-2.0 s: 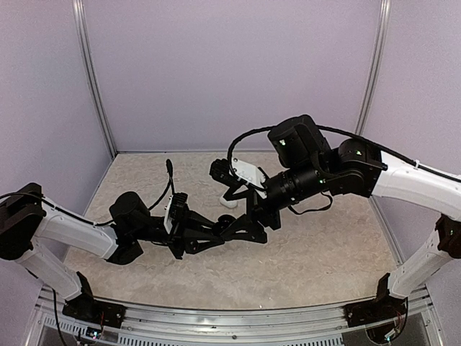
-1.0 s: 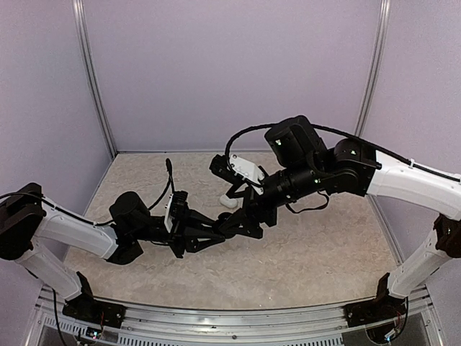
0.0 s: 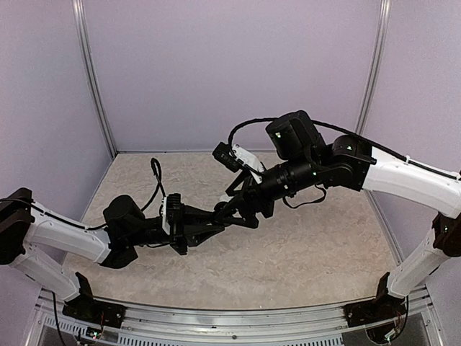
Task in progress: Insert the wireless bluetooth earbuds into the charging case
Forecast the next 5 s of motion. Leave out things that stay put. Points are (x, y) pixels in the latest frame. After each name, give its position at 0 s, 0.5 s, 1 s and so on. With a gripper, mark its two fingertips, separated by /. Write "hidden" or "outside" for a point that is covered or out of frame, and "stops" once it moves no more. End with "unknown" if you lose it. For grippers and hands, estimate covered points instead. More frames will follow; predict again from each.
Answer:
round black charging case: (223, 214) (223, 213) (221, 210) (220, 213) (219, 217) (212, 219) (207, 220) (205, 221) (205, 224) (205, 225) (202, 217)
robot's left gripper: (222, 218)/(223, 227) (221, 217)/(222, 226) (219, 215)/(221, 224) (219, 217)/(222, 226) (217, 220)/(220, 229) (207, 222)/(207, 232) (204, 224)/(204, 234) (204, 222)/(204, 232) (205, 222)/(205, 232) (206, 222)/(206, 232) (203, 212)/(204, 221)
robot's right gripper: (218, 217)/(229, 192) (217, 215)/(228, 194) (216, 212)/(226, 195) (215, 204)/(224, 191) (212, 207)/(222, 191) (229, 192)/(231, 167) (220, 197)/(220, 182) (214, 206)/(213, 195) (209, 214)/(209, 203) (209, 214)/(208, 201) (209, 230)/(206, 211)

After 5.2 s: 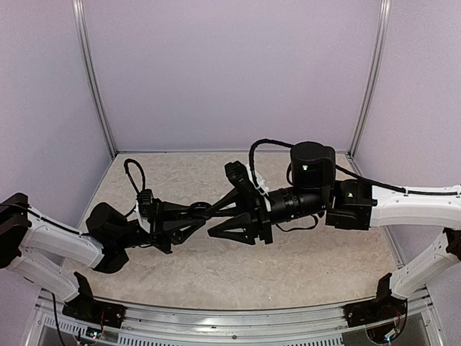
round black charging case: (200, 211) (199, 210) (197, 209) (197, 208) (201, 202) (221, 188) (258, 182) (252, 192) (246, 201) stops
robot's left gripper: (203, 211)/(203, 220) (201, 210)/(202, 219) (200, 209)/(200, 218) (200, 209)/(201, 219) (202, 206)/(202, 215) (198, 184)/(205, 222) (179, 163)/(198, 173) (172, 166)/(191, 171) (167, 166)/(187, 170) (159, 162)/(181, 159) (141, 168)/(166, 161)
robot's right gripper: (210, 231)/(208, 213) (214, 212)/(215, 193) (206, 216)/(207, 200) (204, 214)/(205, 202) (206, 210)/(207, 202) (240, 169)/(242, 164) (261, 184)/(263, 183) (251, 196)/(253, 196) (248, 202)/(253, 202) (252, 189)/(266, 188) (279, 168)/(297, 164)

